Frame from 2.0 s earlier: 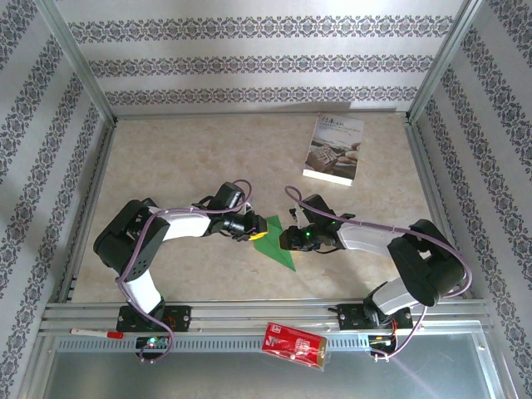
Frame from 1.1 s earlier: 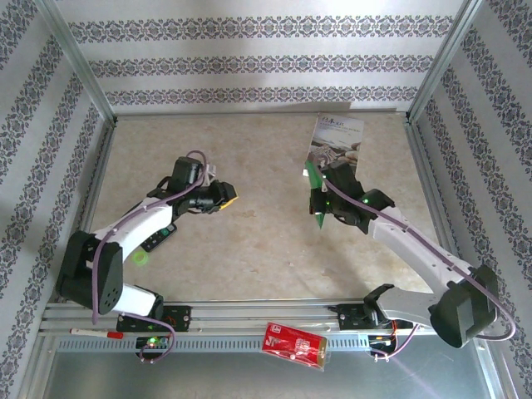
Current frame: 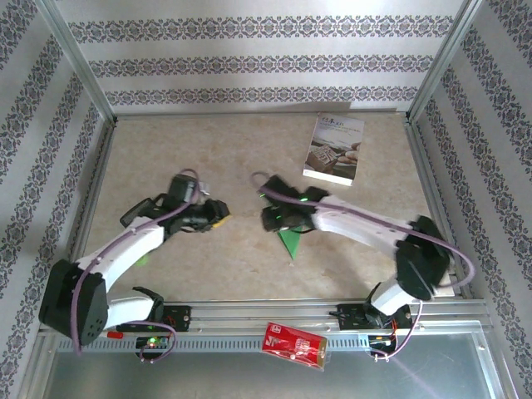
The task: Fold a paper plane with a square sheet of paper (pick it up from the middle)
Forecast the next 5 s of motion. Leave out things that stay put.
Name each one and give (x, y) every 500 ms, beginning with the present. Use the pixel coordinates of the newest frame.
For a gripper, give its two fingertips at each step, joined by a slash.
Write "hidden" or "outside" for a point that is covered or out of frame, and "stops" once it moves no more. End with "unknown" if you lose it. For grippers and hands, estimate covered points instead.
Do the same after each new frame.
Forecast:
green folded paper: (288, 224) (288, 224) (286, 224) (286, 225) (280, 224) (261, 217) (262, 218) (279, 228) (283, 231) stops
robot's left gripper: (224, 218)/(229, 214) (294, 232)/(294, 232) (265, 222)/(266, 221) (268, 220)/(270, 219) (263, 211)/(266, 210) (230, 203)/(234, 199) (250, 218)/(253, 217) (279, 238)/(281, 237) (276, 235)/(278, 234) (275, 240)/(276, 240) (276, 240)/(276, 240)
robot's right gripper: (268, 222)/(279, 220) (314, 207)/(331, 209) (312, 213)/(328, 215) (290, 247)/(301, 247) (272, 251)/(281, 252) (245, 228)/(254, 231) (284, 209)/(294, 214) (302, 217)/(312, 222) (296, 240)/(307, 245) (293, 238)/(302, 243) (295, 237)/(298, 239)

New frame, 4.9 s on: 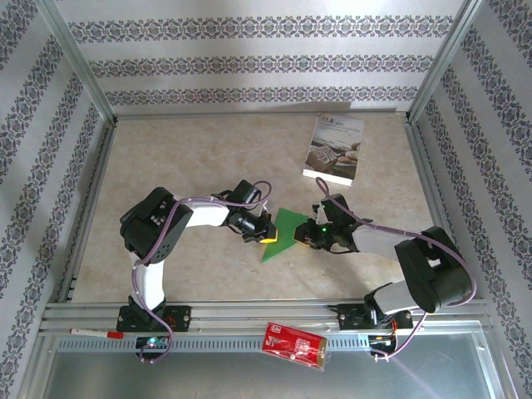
green folded paper: (283, 232) (283, 232) (285, 235) (286, 236) (286, 236) (285, 240) (285, 243) stops
robot's left gripper: (276, 240)/(276, 240) (276, 240)/(277, 240) (273, 236)/(279, 235) (279, 246)/(290, 255) (277, 251)/(287, 263) (278, 249)/(284, 255) (279, 250)/(284, 255) (280, 252)/(283, 255) (283, 255)/(283, 255) stops
robot's right gripper: (294, 237)/(298, 239) (296, 234)/(298, 235) (298, 236)/(298, 236) (299, 237)/(299, 237) (297, 235)/(297, 235) (297, 237)/(297, 237) (296, 239)/(296, 239) (296, 240)/(296, 240) (297, 238)/(298, 240) (306, 232)/(309, 236) (307, 234)/(312, 238)

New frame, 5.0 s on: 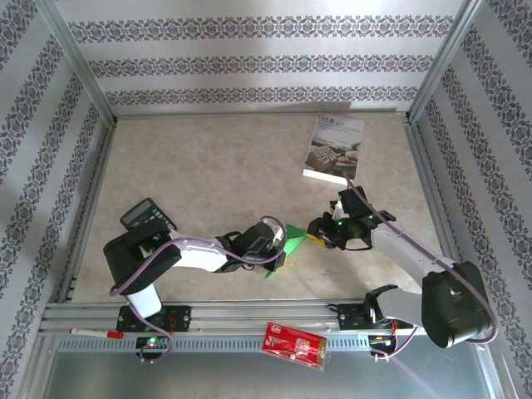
robot's left gripper: (284, 258)/(284, 258) (283, 257)/(283, 257) (283, 255)/(283, 255) (283, 254)/(283, 254) (283, 254)/(283, 254) (284, 253)/(284, 253) (285, 254)/(286, 253) (284, 253)/(288, 252) (272, 255)/(279, 253) (266, 256)/(272, 254) (264, 256)/(268, 255)
robot's right gripper: (307, 234)/(312, 238) (296, 236)/(302, 239) (292, 239)/(298, 241) (282, 238)/(287, 239) (279, 235)/(283, 236) (281, 235)/(284, 236) (285, 237)/(288, 238) stops

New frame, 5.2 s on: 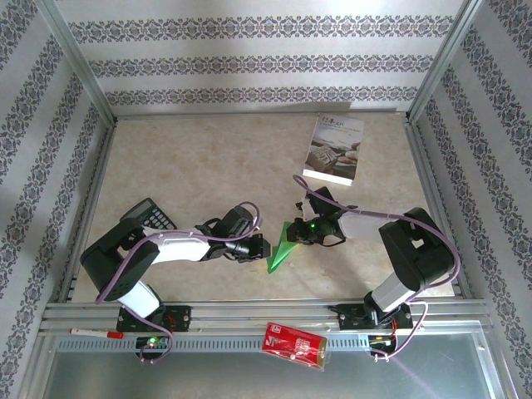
robot's left gripper: (269, 255)/(271, 254) (276, 254)/(281, 253) (285, 254)/(287, 253) (288, 255)/(288, 255) (287, 255)/(287, 255) (291, 251)/(291, 251) (289, 255)/(289, 255) (288, 255)/(288, 255) (288, 255)/(288, 255) (286, 256)/(288, 255) (279, 253)/(284, 251)

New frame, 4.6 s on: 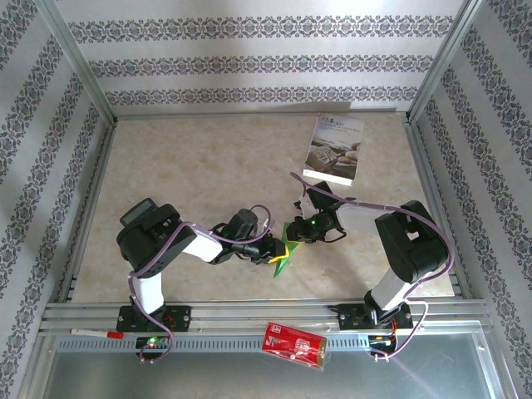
robot's left gripper: (285, 256)/(288, 254) (278, 251)/(283, 248) (274, 254)/(283, 253) (278, 262)/(286, 261) (279, 262)/(283, 262) (277, 265)/(278, 265) (277, 265)/(277, 265) (275, 261)/(281, 261) (277, 256)/(287, 256) stops

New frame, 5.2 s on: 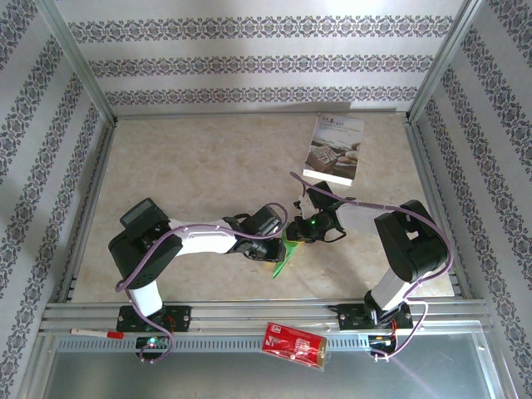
robot's left gripper: (279, 258)/(283, 259) (278, 259)/(281, 259) (278, 259)/(281, 259) (278, 259)/(281, 259) (278, 259)/(281, 259) (275, 255)/(282, 255) (284, 257)/(286, 257) (282, 266)/(284, 266) (282, 268)/(284, 268) (280, 274)/(282, 274) (274, 284)/(275, 284)

